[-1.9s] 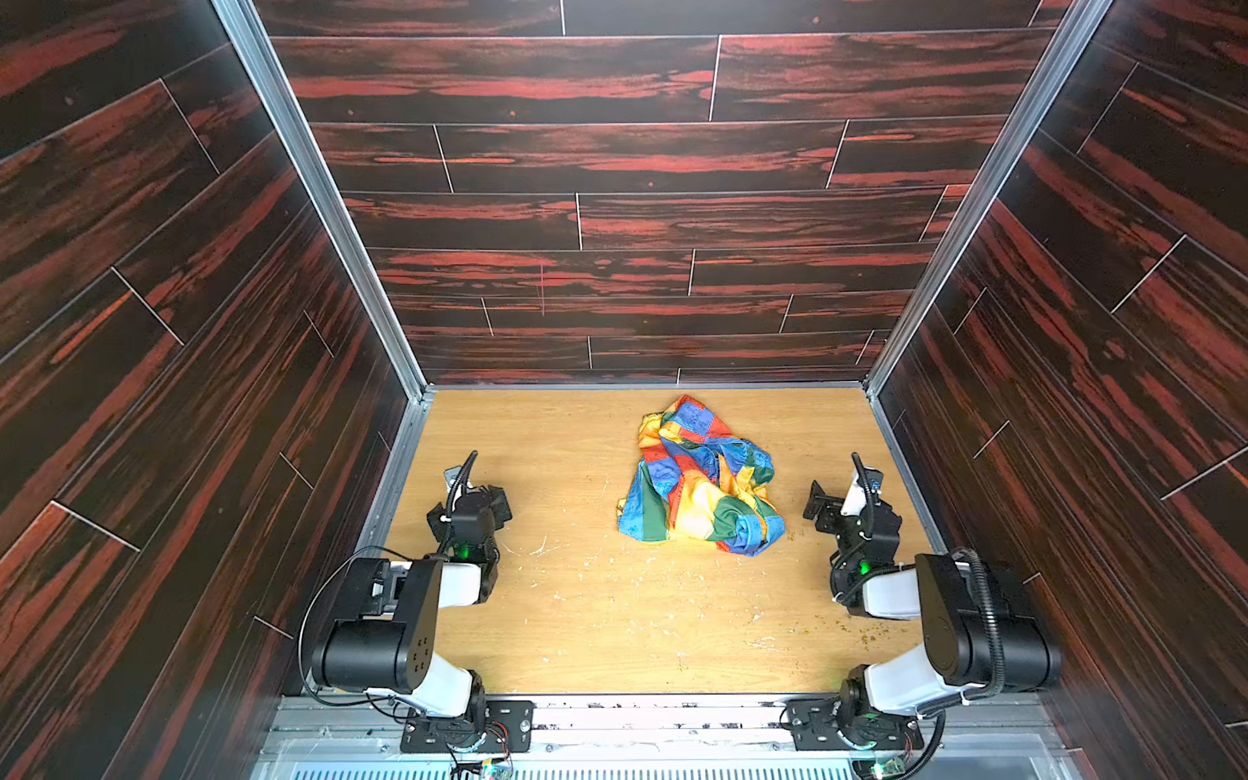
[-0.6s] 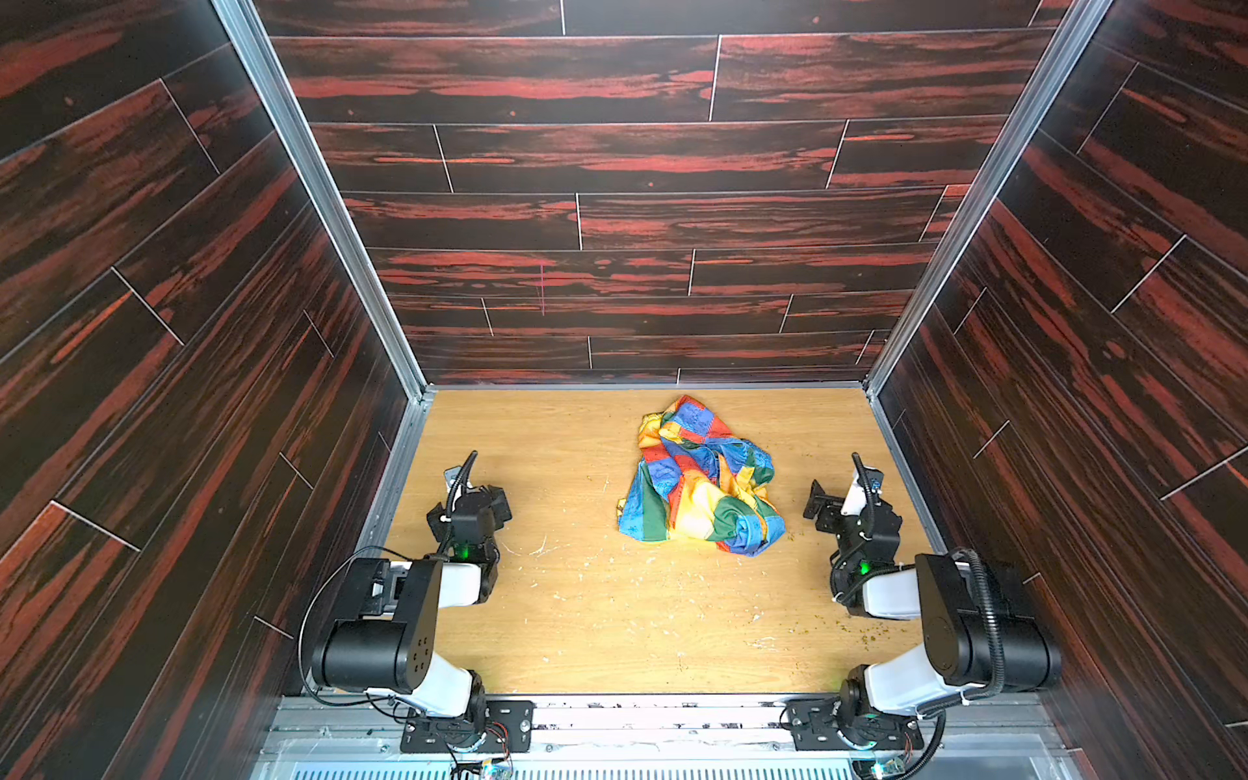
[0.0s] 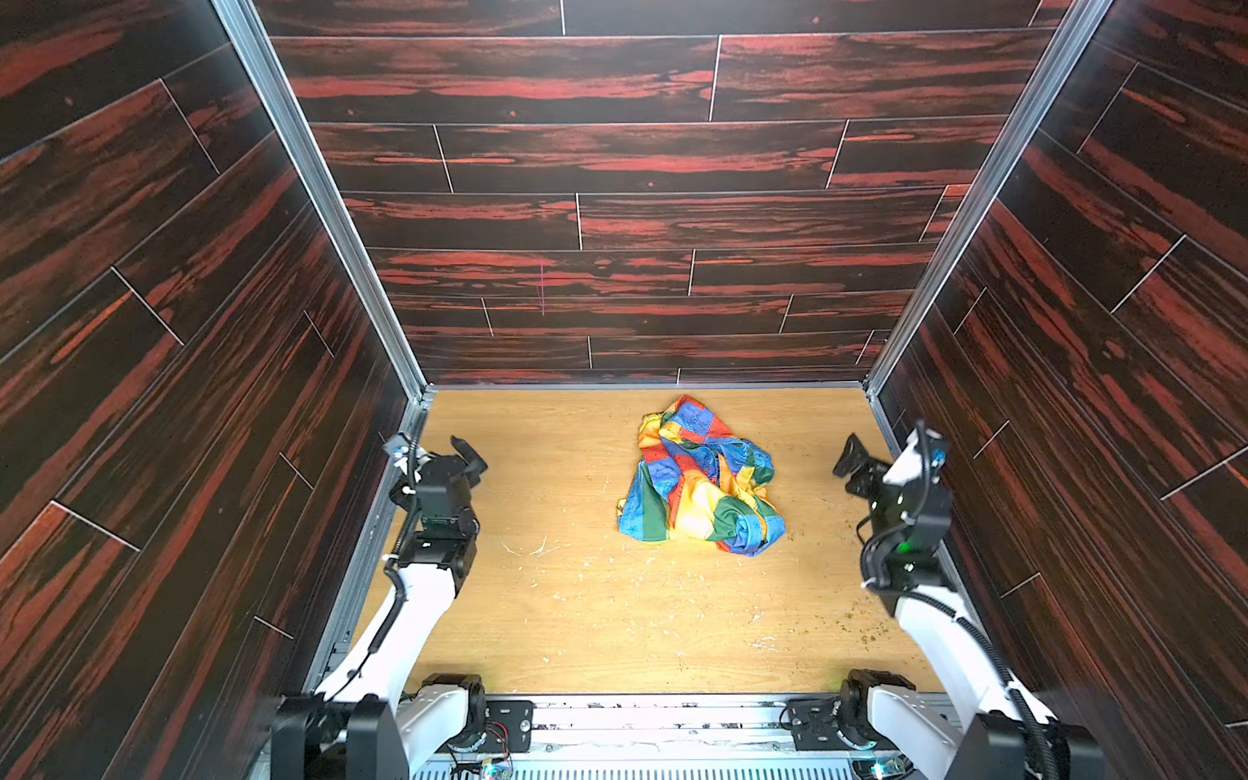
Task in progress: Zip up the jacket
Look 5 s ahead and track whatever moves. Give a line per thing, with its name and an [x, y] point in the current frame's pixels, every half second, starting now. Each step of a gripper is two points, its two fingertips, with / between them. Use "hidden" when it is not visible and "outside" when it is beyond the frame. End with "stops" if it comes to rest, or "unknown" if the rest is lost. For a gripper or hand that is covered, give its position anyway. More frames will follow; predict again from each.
multicolored patchwork jacket: [702, 482] [702, 482] [702, 482] [698, 480] [677, 472] [693, 451] [709, 476] [707, 493] stops
robot's left gripper: [409, 473]/[454, 441] [544, 457]/[575, 441] [614, 469]/[642, 461] [638, 482]/[639, 482] [583, 462]/[584, 462] [541, 449]/[542, 449] [561, 469]/[563, 468] [522, 493]/[542, 472] [567, 502]/[592, 489] [608, 499]/[636, 501] [642, 483]/[668, 496]
robot's right gripper: [852, 436]/[901, 454] [764, 447]/[789, 465] [739, 452]/[755, 463] [741, 434]/[742, 434] [758, 372]/[758, 372] [805, 309]/[806, 310] [768, 308]/[769, 308] [749, 351]/[774, 366] [775, 431]/[801, 442] [765, 518]/[792, 525] [784, 519]/[791, 520]

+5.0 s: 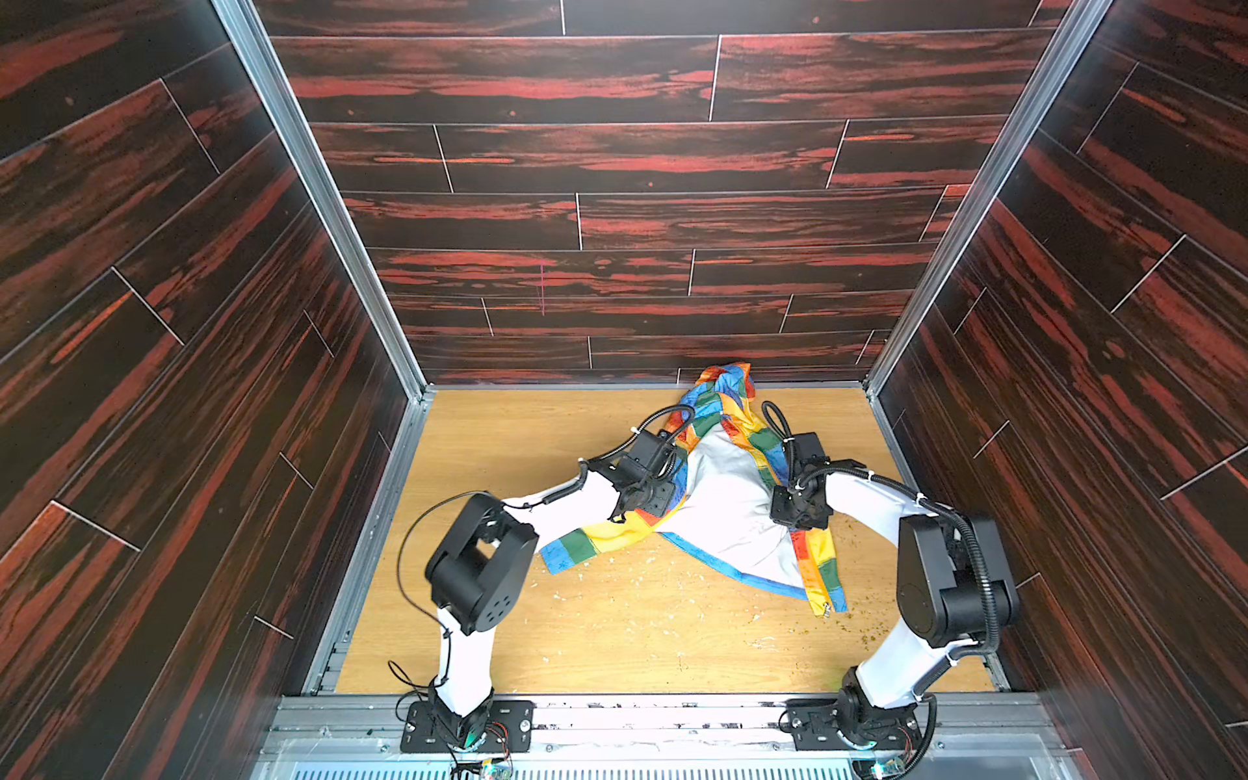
multicolored patchwork jacket: [706, 495] [704, 491] [675, 486] [675, 489] [675, 489] [675, 489] [675, 489] [675, 489] [673, 488] [664, 484] [658, 484]
robot's left gripper: [642, 483]/[668, 496] [668, 482]/[670, 482] [596, 421]/[598, 421] [581, 436]/[597, 427] [693, 508]/[713, 508] [750, 544]/[770, 545] [746, 551]/[766, 554] [755, 552]/[774, 556] [774, 548]/[777, 548] [739, 491]/[741, 491] [656, 493]/[658, 492]
robot's right gripper: [784, 519]/[791, 520] [768, 495]/[768, 495] [706, 493]/[723, 496] [718, 501]/[745, 507] [773, 539]/[788, 548] [792, 532]/[805, 544] [790, 534]/[804, 548] [789, 535]/[805, 550] [790, 534]/[806, 549] [754, 515]/[768, 533] [678, 514]/[696, 525]

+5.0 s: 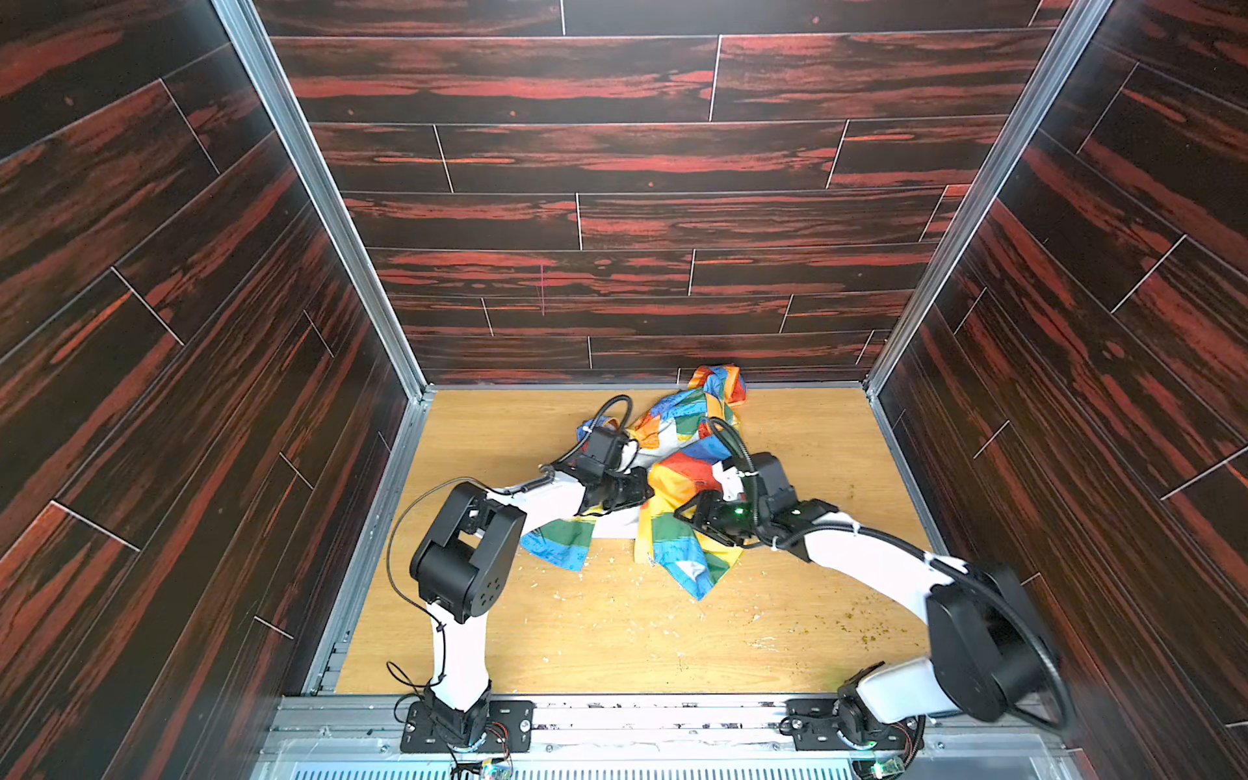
robot's left gripper: [653, 494]/[654, 493] [636, 525]/[648, 520] [638, 545]/[650, 541] [656, 554]/[657, 554] [669, 518]/[670, 518] [663, 515]/[663, 515] [663, 516]/[663, 515] [660, 519]/[661, 519] [658, 513]/[659, 513] [654, 518]/[655, 517] [650, 522]/[662, 508]
robot's right gripper: [675, 514]/[693, 525] [665, 528]/[679, 536] [670, 537]/[681, 544] [678, 543]/[690, 550] [665, 532]/[680, 548] [644, 534]/[651, 557] [664, 525]/[663, 544] [670, 518]/[670, 530] [665, 521]/[665, 532] [673, 520]/[673, 522] [667, 521]/[667, 521]

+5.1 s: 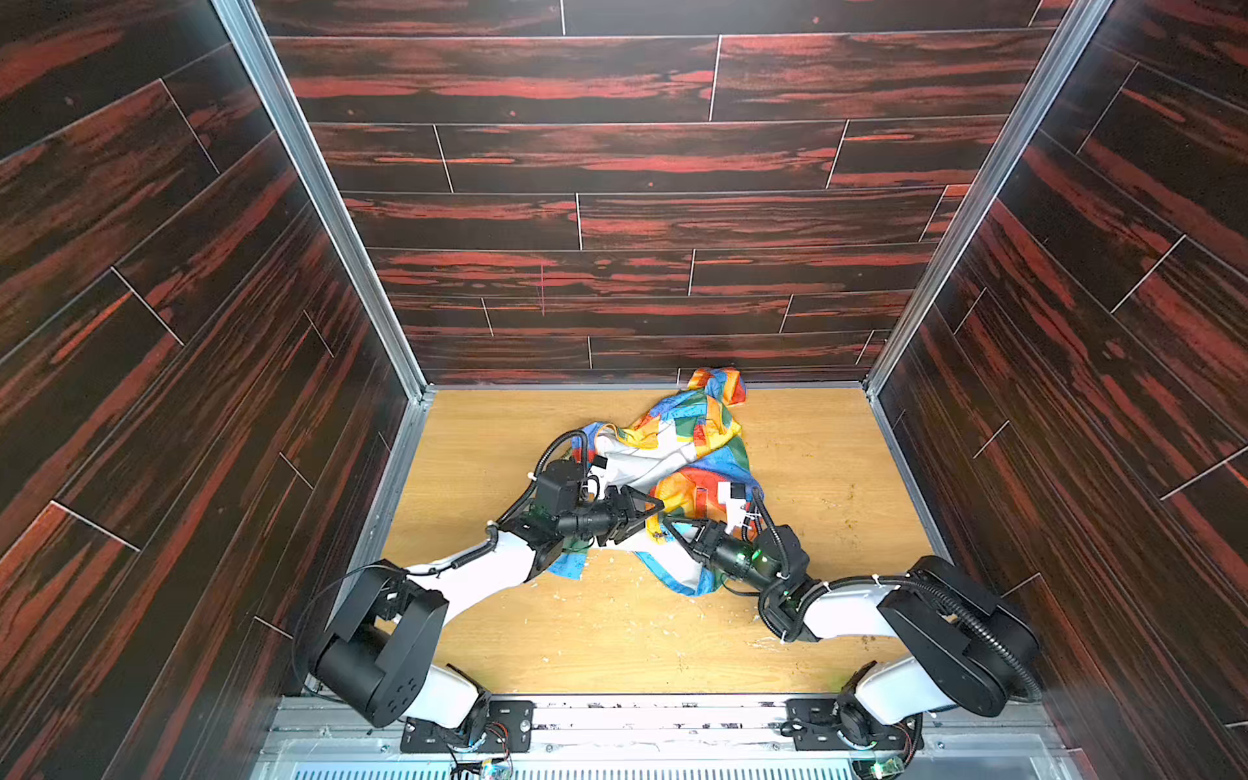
robot's left gripper: [652, 519]/[663, 506] [660, 528]/[670, 513] [674, 510]/[675, 509] [693, 475]/[693, 474] [700, 462]/[701, 461] [703, 458]/[704, 457] [704, 455]/[704, 454] stops
robot's right gripper: [664, 521]/[664, 521] [671, 523]/[672, 523] [674, 525]/[674, 526] [685, 502]/[691, 503] [692, 490]/[706, 495] [687, 498]/[692, 502] [689, 503]/[698, 512] [691, 488]/[696, 502] [687, 496]/[690, 506] [695, 505]/[700, 520] [705, 510]/[715, 518]

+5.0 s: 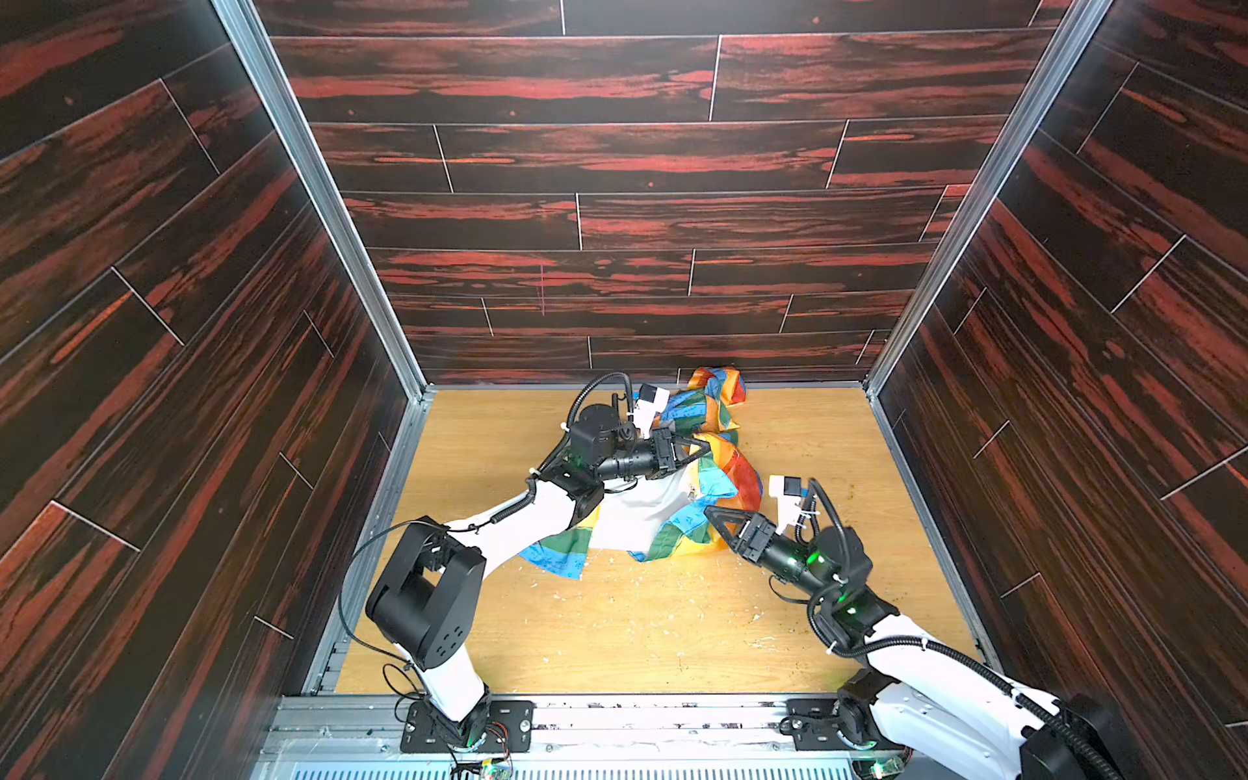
robot's left gripper: [708, 447]/[709, 446] [707, 446]/[708, 446] [706, 450]/[707, 449] [705, 449]/[706, 448] [705, 450]/[706, 448] [705, 451]/[706, 450] [704, 452]/[705, 451] [697, 456]/[704, 449] [594, 521]/[613, 506] [575, 547]/[603, 545] [579, 545]/[580, 545]
robot's right gripper: [705, 510]/[715, 518] [691, 510]/[695, 513] [686, 490]/[689, 494] [692, 478]/[693, 480] [692, 478]/[692, 480] [696, 481]/[696, 482] [696, 486]/[696, 487] [695, 488]/[695, 488] [700, 483]/[701, 483] [703, 502]/[704, 502] [708, 505]/[709, 506]

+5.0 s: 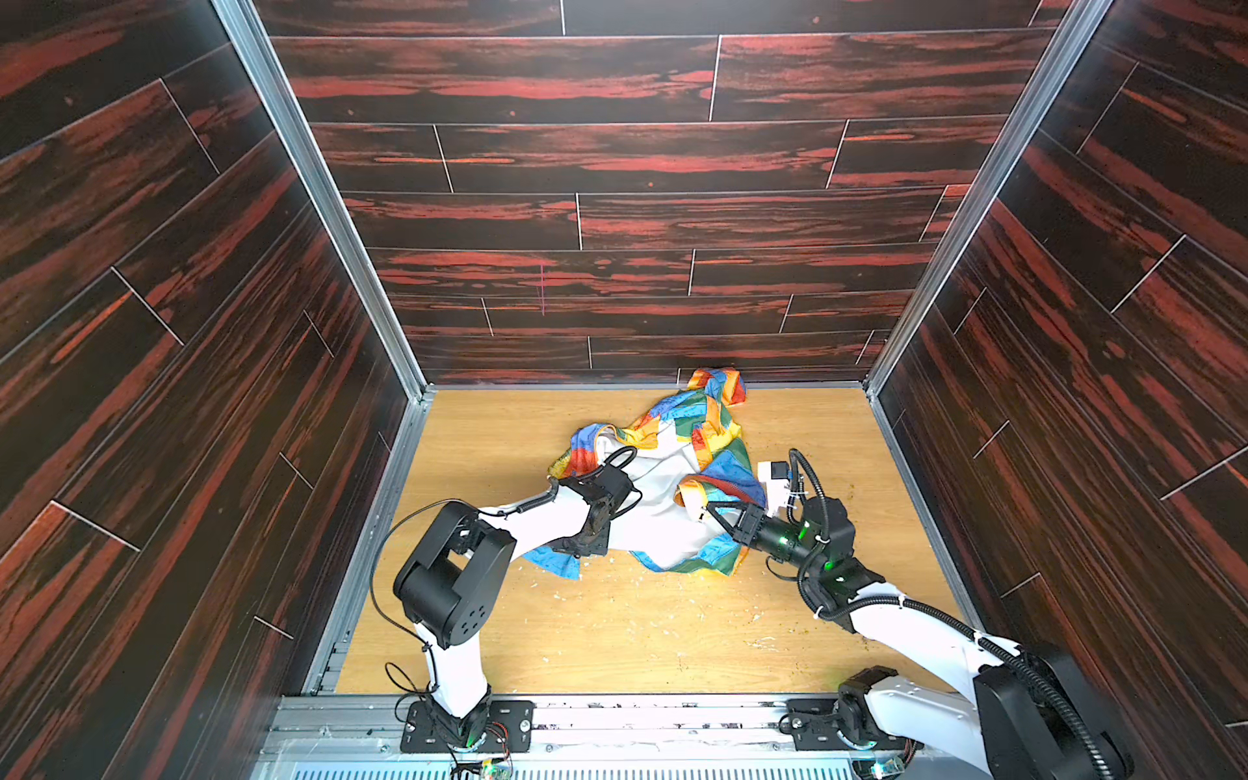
robot's left gripper: [577, 546]/[579, 546] [639, 520]/[641, 519] [567, 544]/[587, 536] [596, 569]/[622, 559] [628, 584]/[651, 568] [583, 554]/[586, 552] [573, 553]/[594, 545] [601, 558]/[617, 558] [640, 522]/[642, 522] [695, 512]/[696, 512] [660, 553]/[680, 551]
robot's right gripper: [708, 505]/[709, 506] [709, 505]/[710, 506] [709, 506]/[710, 506] [710, 508]/[710, 509] [715, 516]/[715, 516] [715, 514]/[716, 514] [714, 515]/[714, 516] [716, 518]/[716, 518] [716, 537]/[717, 537] [706, 544]/[707, 544] [707, 541]/[707, 542]

